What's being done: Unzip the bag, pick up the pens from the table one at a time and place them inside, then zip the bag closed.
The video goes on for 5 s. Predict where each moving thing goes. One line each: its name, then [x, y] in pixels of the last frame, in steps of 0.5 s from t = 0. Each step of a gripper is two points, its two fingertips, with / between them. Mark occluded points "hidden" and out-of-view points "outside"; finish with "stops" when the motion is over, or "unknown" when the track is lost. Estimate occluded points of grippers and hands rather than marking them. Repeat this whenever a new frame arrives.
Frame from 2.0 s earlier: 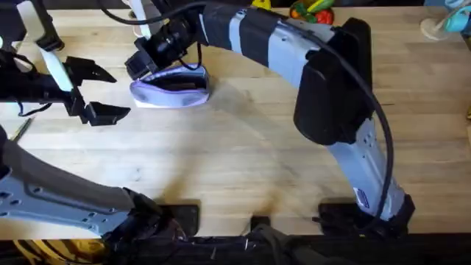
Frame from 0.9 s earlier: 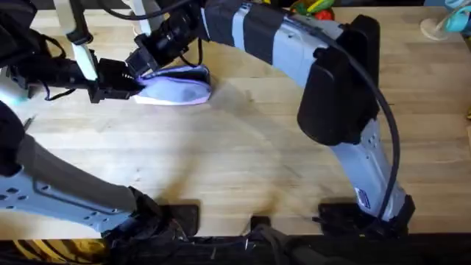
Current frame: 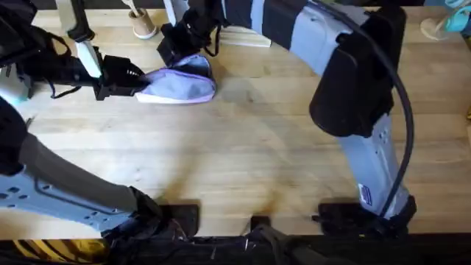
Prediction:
lavender zippered pencil case: [176, 81] [176, 82] [175, 84] [175, 86] [174, 87] [174, 87] [174, 89] stops
robot's left gripper: [148, 79]/[148, 79] [147, 82]/[147, 82] [146, 84]/[146, 84] [146, 84]/[146, 84] [139, 70]/[150, 98] [107, 51]/[123, 82] stops
robot's right gripper: [171, 59]/[172, 59] [206, 41]/[206, 41] [232, 35]/[232, 35] outside [156, 30]/[189, 26] [155, 57]/[185, 51] [163, 71]/[176, 68] [162, 73]/[170, 71] [165, 80]/[176, 78] [170, 79]/[171, 79] [169, 75]/[169, 75]

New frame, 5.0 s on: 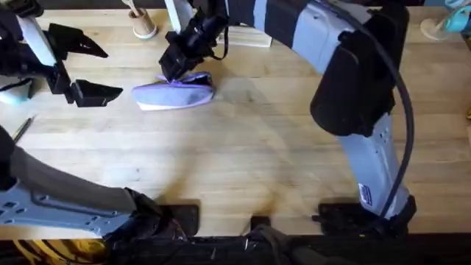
robot's left gripper: [108, 54]/[122, 85] [113, 61]/[126, 90] [141, 66]/[149, 92] [142, 73]/[147, 90] [145, 82]/[145, 82] [145, 82]/[145, 83] [141, 71]/[149, 95] [135, 62]/[143, 86] [125, 46]/[134, 73] stops
robot's right gripper: [169, 77]/[169, 77] [167, 60]/[167, 60] [167, 60]/[167, 60] [167, 60]/[167, 60] [190, 57]/[190, 57] [213, 44]/[228, 43] [175, 44]/[205, 46] [158, 57]/[191, 58] [166, 69]/[199, 70] [170, 74]/[190, 74] [170, 77]/[181, 77]

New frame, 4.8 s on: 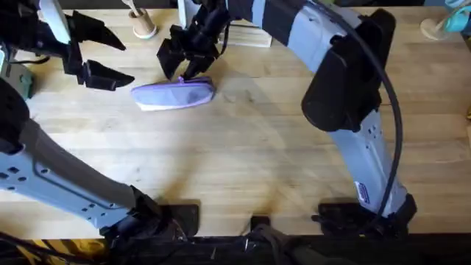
robot's left gripper: [125, 46]/[134, 74] [125, 46]/[134, 74] [125, 46]/[134, 73] [126, 53]/[134, 79] [144, 73]/[147, 99] [146, 85]/[146, 85] [146, 85]/[146, 85] [149, 84]/[149, 84] [150, 84]/[150, 84] [149, 85]/[149, 85] [145, 72]/[148, 99]
robot's right gripper: [170, 75]/[182, 76] [171, 79]/[179, 79] [175, 80]/[176, 80] [174, 68]/[174, 68] [174, 68]/[174, 68] [174, 68]/[174, 68] [202, 61]/[202, 61] [218, 60]/[218, 60] [224, 79]/[224, 79] [217, 35]/[249, 34] outside

